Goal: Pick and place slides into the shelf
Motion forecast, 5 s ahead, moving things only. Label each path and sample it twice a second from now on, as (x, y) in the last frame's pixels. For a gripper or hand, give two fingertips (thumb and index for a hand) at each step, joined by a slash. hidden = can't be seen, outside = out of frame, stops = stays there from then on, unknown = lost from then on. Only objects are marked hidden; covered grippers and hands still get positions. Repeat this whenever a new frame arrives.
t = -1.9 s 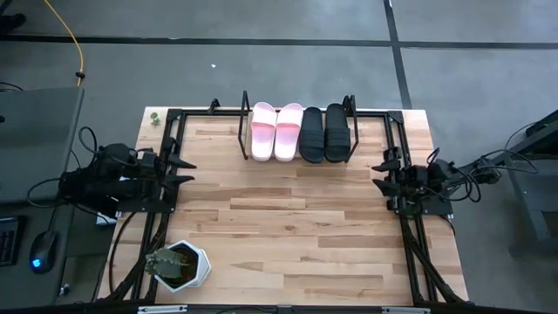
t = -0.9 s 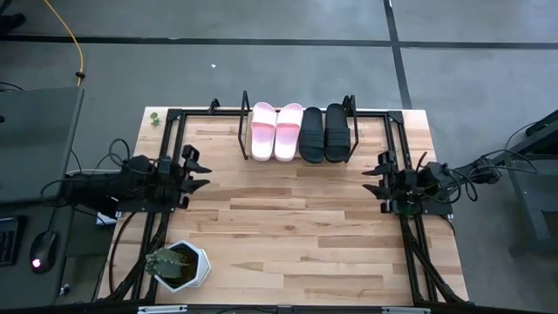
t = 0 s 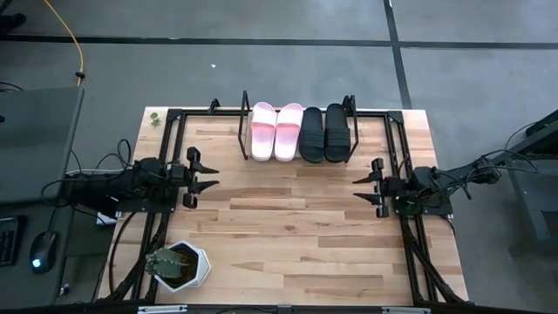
robot's right gripper: (353, 193)/(352, 183) (351, 191)/(350, 182) (350, 187)/(350, 186) (350, 186)/(350, 186) (350, 186)/(350, 186) (348, 184)/(348, 184) stops

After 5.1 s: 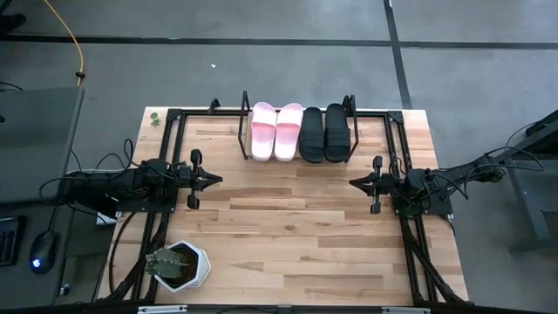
human hand: outside outside outside outside outside outside (2, 269)/(18, 246) (13, 257)/(33, 234) (21, 255)/(42, 234) stops

